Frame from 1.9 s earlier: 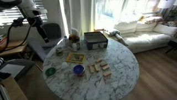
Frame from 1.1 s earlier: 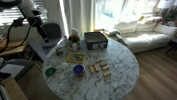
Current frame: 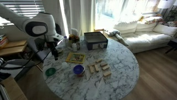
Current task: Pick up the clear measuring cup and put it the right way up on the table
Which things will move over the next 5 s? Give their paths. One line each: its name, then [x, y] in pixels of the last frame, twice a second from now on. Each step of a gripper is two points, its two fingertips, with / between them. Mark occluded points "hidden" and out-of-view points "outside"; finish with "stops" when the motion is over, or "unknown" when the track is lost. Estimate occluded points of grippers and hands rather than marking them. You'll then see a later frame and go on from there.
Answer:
gripper: [57, 60]/[53, 55] [58, 60]/[54, 55] [60, 60]/[57, 56] [63, 63]/[60, 58] [65, 65]/[61, 61] [65, 66]/[64, 63] [69, 63]/[67, 61] [66, 64]/[65, 63] [65, 65]/[64, 65] [64, 66]/[63, 66] [64, 64]/[63, 65]

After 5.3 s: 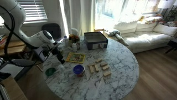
clear measuring cup: [61, 68] [61, 68] [61, 68] [61, 68] [61, 68] [62, 68] [62, 67] [63, 66] [64, 64] stops
gripper: [65, 62]/[63, 63] [65, 61]/[64, 62] [70, 66]/[69, 64] [72, 68]/[70, 63] [69, 69]/[67, 62] [68, 69]/[67, 62] [65, 70]/[64, 62] [63, 69]/[62, 63] [62, 67]/[62, 64] [64, 62]/[64, 61] [65, 62]/[65, 62]

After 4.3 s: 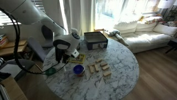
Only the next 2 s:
gripper: [63, 63]/[63, 63] [65, 61]/[65, 61] [65, 64]/[64, 61] [66, 57]/[65, 51] [67, 51]/[65, 46]

